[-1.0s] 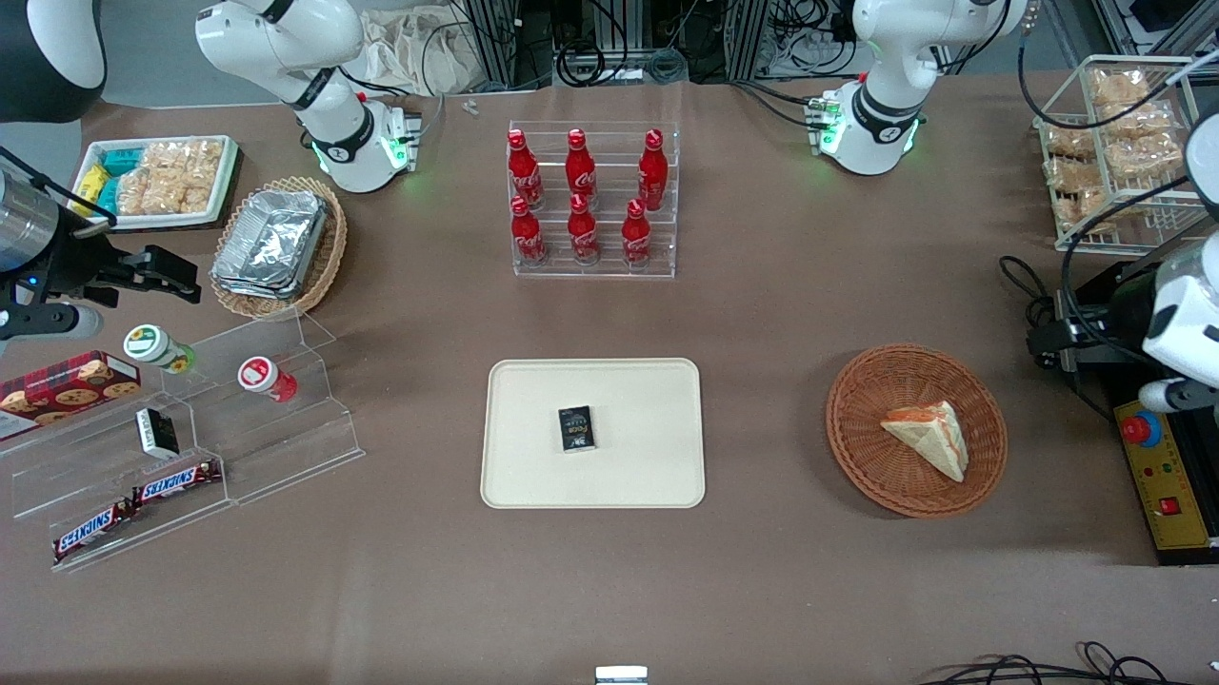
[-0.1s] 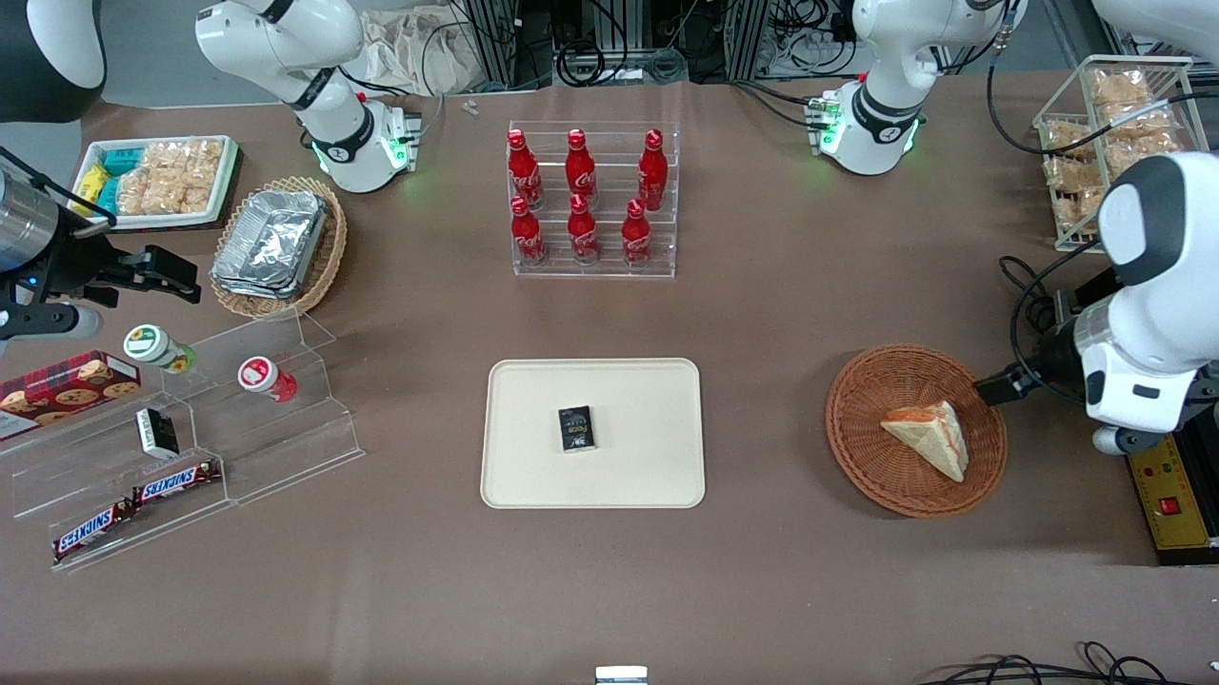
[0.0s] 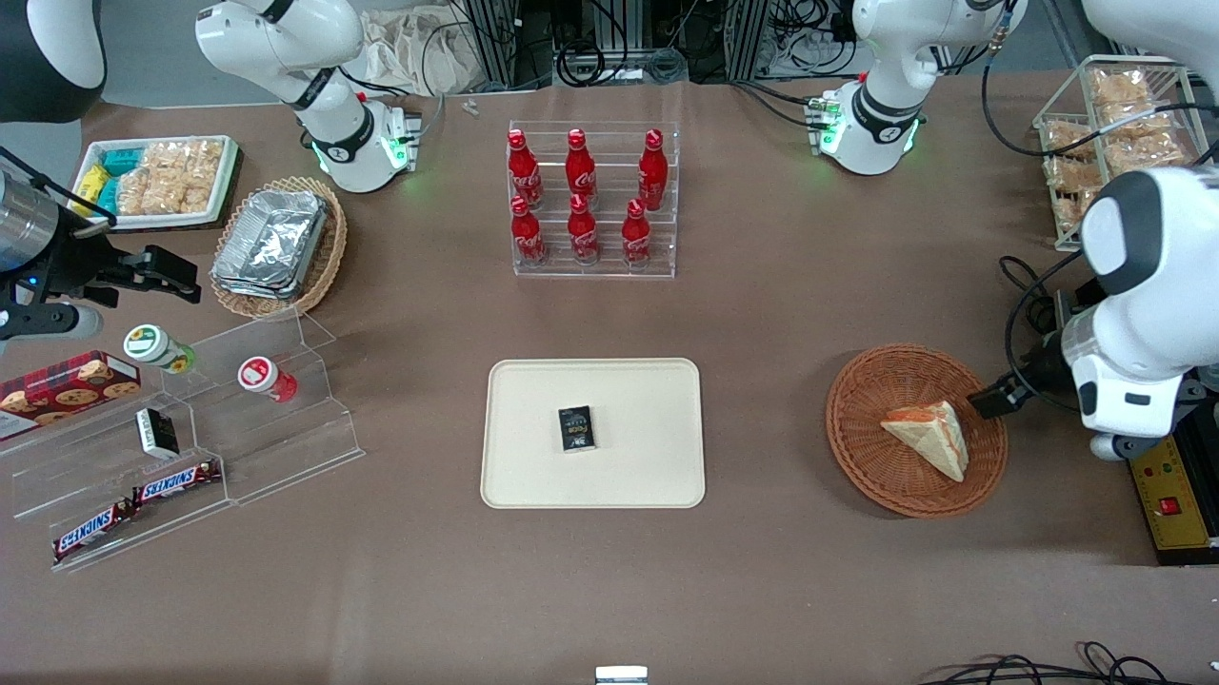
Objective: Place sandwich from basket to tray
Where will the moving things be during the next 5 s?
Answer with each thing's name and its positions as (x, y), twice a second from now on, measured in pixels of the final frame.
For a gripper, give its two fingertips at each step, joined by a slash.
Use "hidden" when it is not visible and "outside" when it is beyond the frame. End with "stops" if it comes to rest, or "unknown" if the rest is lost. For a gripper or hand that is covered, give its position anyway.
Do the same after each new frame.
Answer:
triangular sandwich: (929, 436) (929, 436) (929, 436) (946, 432) (962, 428) (978, 425) (873, 429) (755, 446) (699, 445) (678, 440) (680, 441)
gripper: (983, 413)/(1030, 375) (956, 438)/(992, 397) (933, 442)/(966, 404) (926, 439)/(957, 403) (932, 438)/(942, 425) (975, 422)/(981, 415) (893, 406)/(903, 401) (746, 436)/(756, 435) (681, 429)/(694, 427) (669, 427)/(693, 424) (667, 438)/(721, 426)

